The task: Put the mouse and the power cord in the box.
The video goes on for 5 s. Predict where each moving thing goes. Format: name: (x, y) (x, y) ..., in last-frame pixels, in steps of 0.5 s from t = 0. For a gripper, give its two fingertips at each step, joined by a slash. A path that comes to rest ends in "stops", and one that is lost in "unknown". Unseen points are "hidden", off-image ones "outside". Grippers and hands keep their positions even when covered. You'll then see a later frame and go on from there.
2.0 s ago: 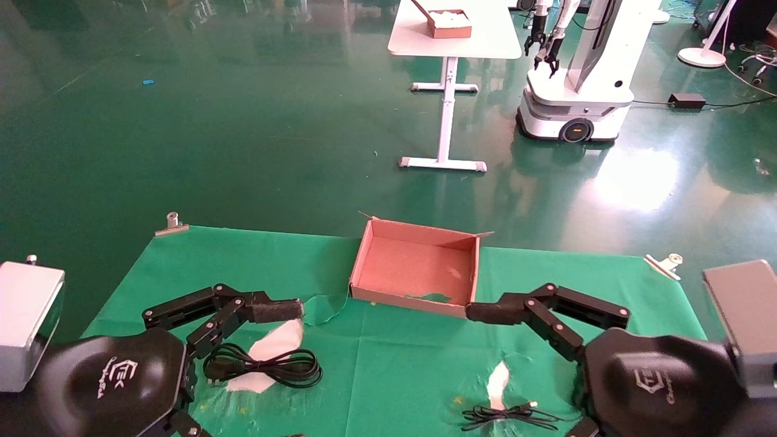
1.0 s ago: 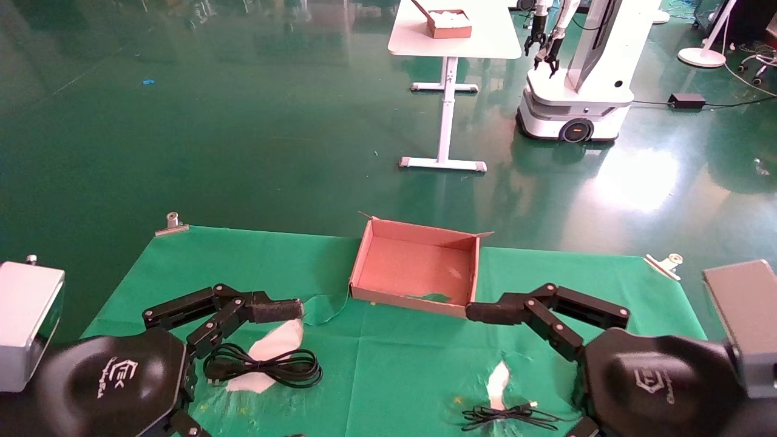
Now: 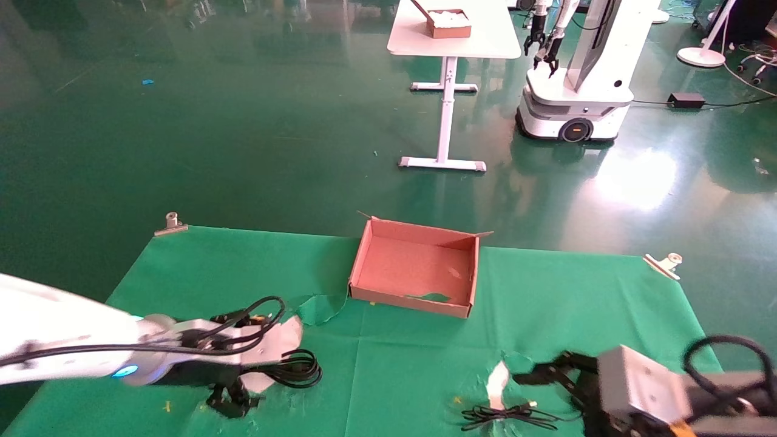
coiled black power cord: (262, 367) (262, 367) (262, 367) (262, 367) (262, 367) (264, 359) (267, 350) (268, 346) (312, 296) (396, 249) (413, 247)
black wired mouse: hidden (597, 382) hidden hidden hidden (597, 382) (597, 382) hidden (611, 359) (637, 327) (580, 335)
robot's left gripper: (258, 403)/(261, 351) (259, 380)/(263, 334) (258, 377)/(262, 331) (258, 376)/(262, 331) (258, 375)/(262, 331) (260, 370)/(263, 337) (262, 361)/(263, 346) (264, 353)/(264, 346) (332, 282)/(332, 275) (400, 244)/(401, 238) (401, 241)/(403, 232)
robot's right gripper: outside/(519, 380) outside/(541, 393) outside/(544, 395) (508, 425)/(510, 373) (505, 423)/(506, 374) outside/(493, 400) (490, 434)/(492, 413) (495, 391)/(496, 385) (549, 280)/(551, 277) (586, 235)/(589, 232) (577, 235)/(580, 231)

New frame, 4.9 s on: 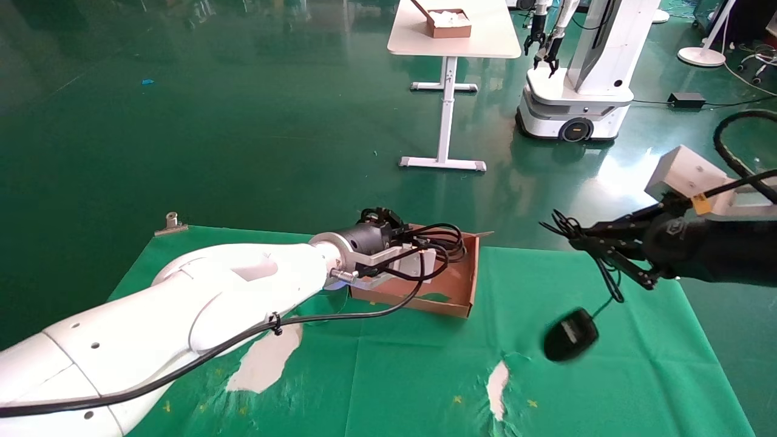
coiled black power cord: (412, 244) (420, 261) stops
black wired mouse: (571, 335) (618, 335) (525, 295) (428, 280) (407, 281) (418, 285) stops
robot's left gripper: (401, 240)/(403, 233) (380, 225)/(383, 208) (264, 173)/(258, 138) (245, 175)/(235, 131) (244, 175)/(234, 131) (244, 175)/(234, 131) (244, 176)/(234, 131) (246, 188)/(235, 145) (273, 278)/(255, 240) (318, 339)/(296, 303) (342, 362)/(322, 314)
robot's right gripper: (579, 235)/(582, 231) (564, 230)/(566, 227) (492, 200)/(494, 196) (403, 200)/(405, 197) (415, 246)/(417, 243) (414, 249)/(418, 240) (408, 263)/(421, 240) (413, 275)/(436, 239) (431, 300)/(454, 248) (461, 377)/(474, 291) (474, 418)/(480, 313)

